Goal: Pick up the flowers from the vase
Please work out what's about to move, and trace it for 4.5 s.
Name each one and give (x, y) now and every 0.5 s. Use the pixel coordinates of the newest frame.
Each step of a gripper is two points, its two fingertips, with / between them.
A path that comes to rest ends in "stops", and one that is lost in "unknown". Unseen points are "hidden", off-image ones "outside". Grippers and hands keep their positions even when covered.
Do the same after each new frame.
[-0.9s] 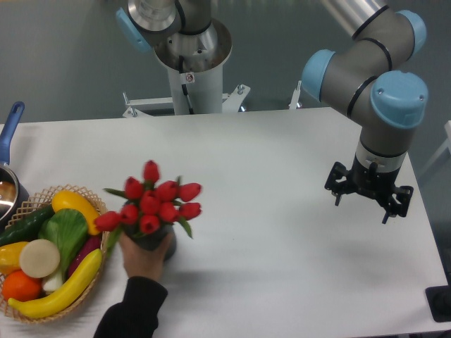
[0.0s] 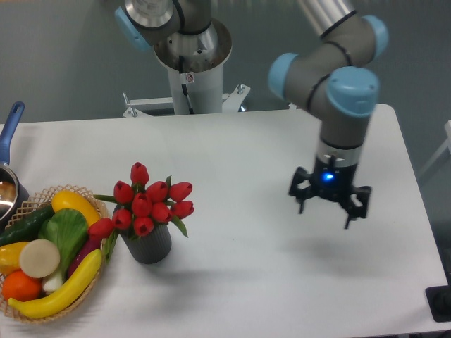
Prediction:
red tulip bouquet: (144, 207) (144, 207) (144, 207) (135, 208) (126, 209) (115, 200) (110, 177) (123, 152) (202, 127) (300, 189)
dark gray cylindrical vase: (144, 233) (144, 233) (144, 233) (144, 233) (145, 235) (144, 233) (141, 227) (140, 223) stops
gripper: (349, 221)/(307, 208) (271, 240)/(232, 221) (193, 227)/(159, 196) (159, 218)/(130, 184) (135, 218)/(127, 208) (132, 208)/(132, 208) (114, 181)/(114, 181) (135, 165)/(135, 165) (206, 138)/(206, 138) (300, 190)/(300, 190)

